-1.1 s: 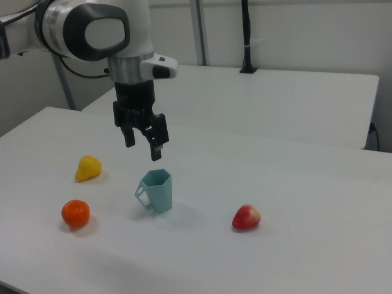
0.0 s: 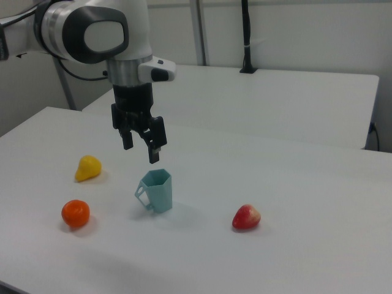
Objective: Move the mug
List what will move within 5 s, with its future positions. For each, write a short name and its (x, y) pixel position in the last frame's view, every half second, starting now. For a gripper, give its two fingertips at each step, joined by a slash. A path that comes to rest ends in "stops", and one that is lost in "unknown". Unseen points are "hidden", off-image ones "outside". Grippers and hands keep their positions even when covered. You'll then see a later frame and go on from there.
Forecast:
teal hexagonal mug: (156, 191) (156, 191) (156, 191) (156, 191) (156, 191) (156, 191) (156, 191) (157, 191) (158, 188) (159, 186) (162, 181)
gripper: (156, 162)/(132, 150) (143, 176)/(121, 162) (135, 186)/(118, 170) (136, 196)/(121, 178) (140, 202)/(128, 184) (150, 206)/(139, 190) (152, 201)/(145, 193) (152, 203)/(146, 195) (150, 201)/(146, 197) (150, 201)/(146, 197) (149, 191)/(146, 187)

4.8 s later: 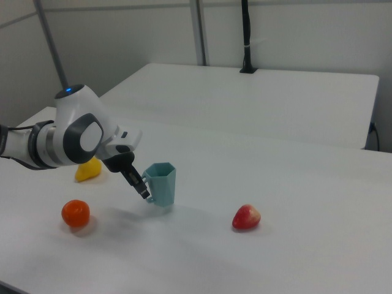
teal hexagonal mug: (160, 184) (166, 175) (196, 194) (233, 223) (246, 238) (246, 243) (244, 245) stops
gripper: (148, 196)/(145, 192) (151, 185)/(148, 181) (189, 203)/(186, 198) (219, 238)/(215, 232) (232, 255)/(228, 249) (232, 257)/(229, 250) (233, 261)/(227, 250) (236, 260)/(223, 237) (211, 210)/(197, 190) (150, 148)/(131, 131) (164, 142)/(141, 128)

